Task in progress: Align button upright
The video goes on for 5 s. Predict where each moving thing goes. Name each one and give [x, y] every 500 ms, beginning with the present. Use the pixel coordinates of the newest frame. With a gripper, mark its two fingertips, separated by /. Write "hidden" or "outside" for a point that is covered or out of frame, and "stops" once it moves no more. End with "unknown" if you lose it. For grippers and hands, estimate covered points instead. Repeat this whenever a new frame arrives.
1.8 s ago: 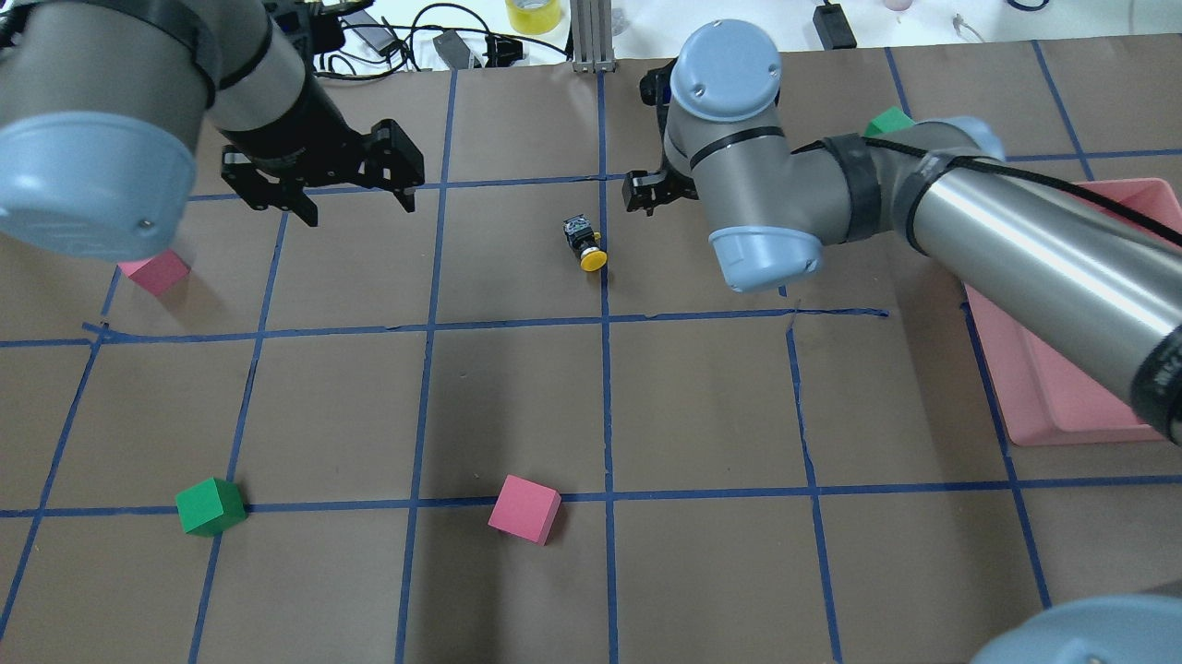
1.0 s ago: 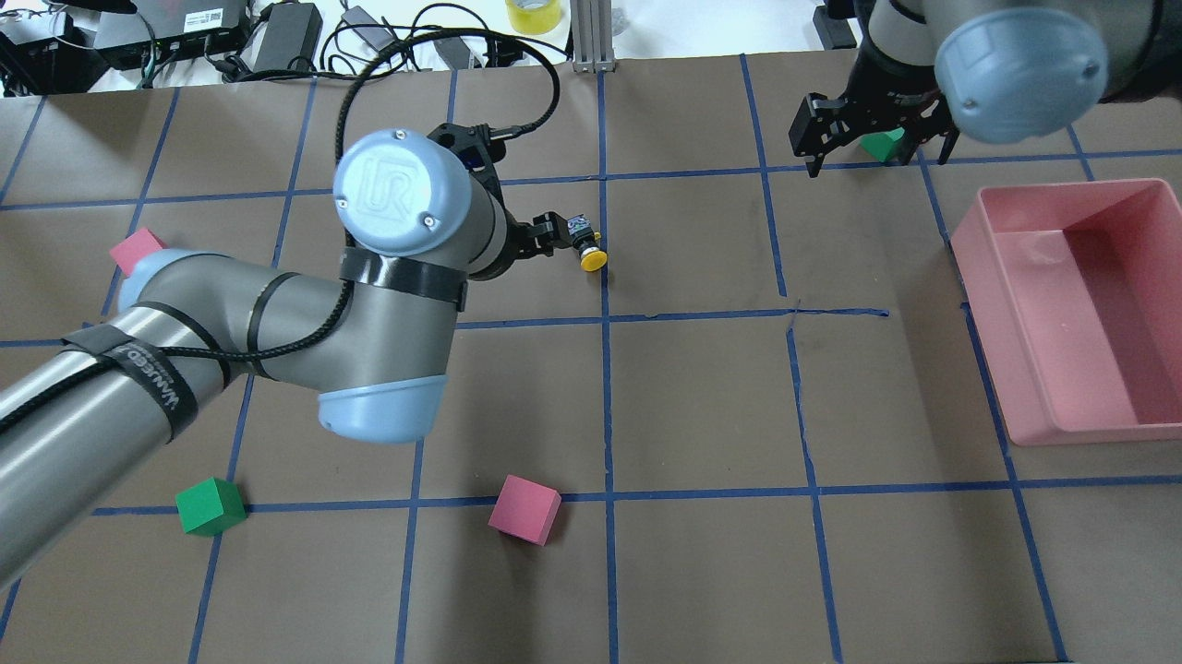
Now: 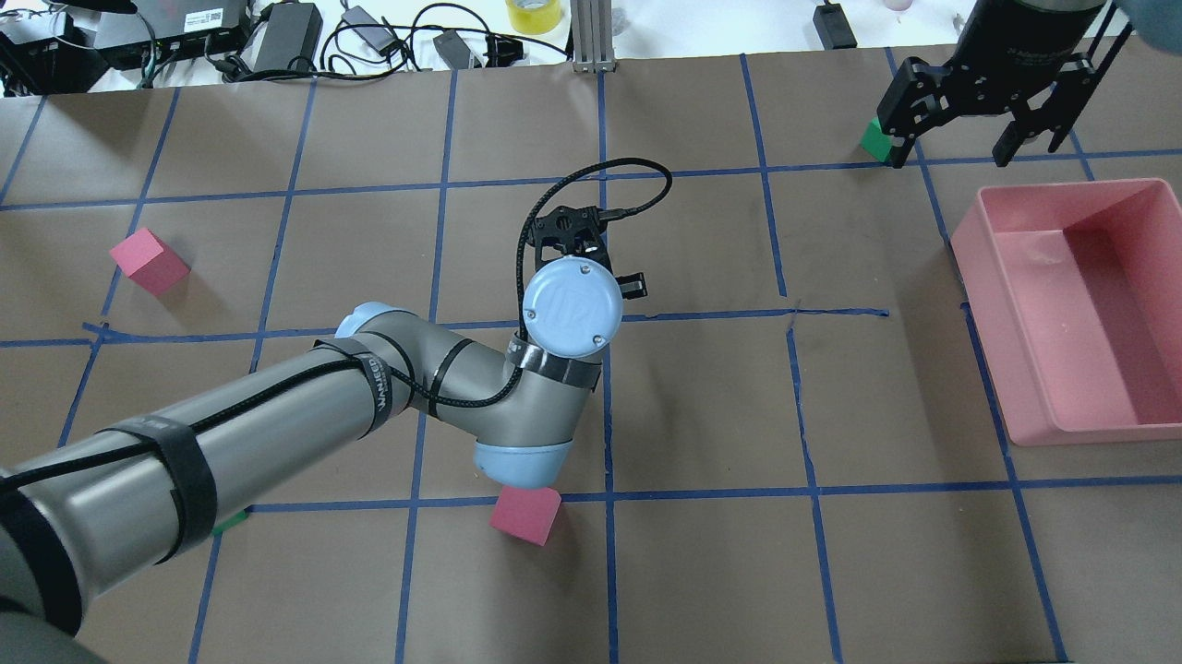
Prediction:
robot's left gripper: [555, 297]/[615, 284] [571, 265]/[632, 256] [556, 256]/[621, 246] [556, 260]/[618, 248] [560, 258]/[619, 245] [566, 252]/[621, 240] [567, 256]/[617, 246] [578, 251]/[605, 245] [581, 237]/[607, 232] [588, 238]/[615, 234] [582, 260]/[609, 255]
robot's right gripper: [897, 162]/[992, 161] [864, 163]/[961, 161] [849, 170]/[945, 168] [847, 186]/[944, 182] [839, 208]/[935, 195] [835, 216]/[931, 204] stops

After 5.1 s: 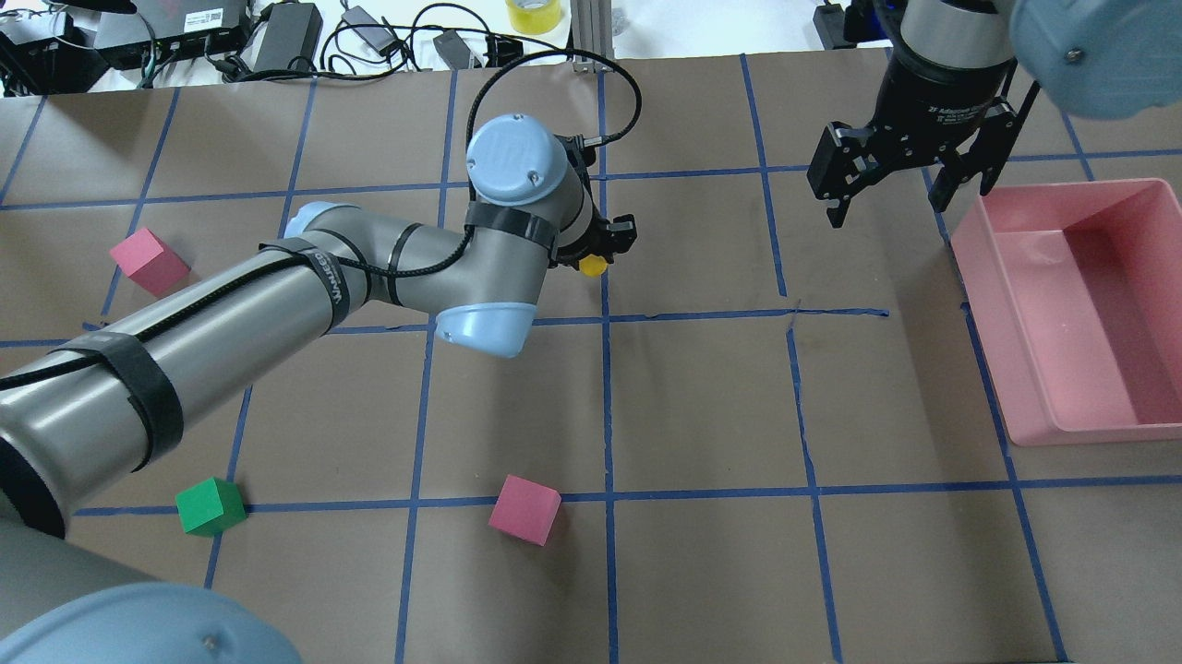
yellow-capped black push button: [589, 256] [592, 271] [598, 292] stops
robot's left gripper: [580, 260]/[607, 253] [584, 278]/[611, 268] [591, 297]/[617, 284] [592, 295]/[618, 282] [594, 304]/[620, 291] [575, 304]/[622, 279] [525, 278]/[591, 253] [445, 258]/[526, 241] [351, 238]/[444, 230] [302, 217]/[395, 205] [297, 215]/[389, 202]

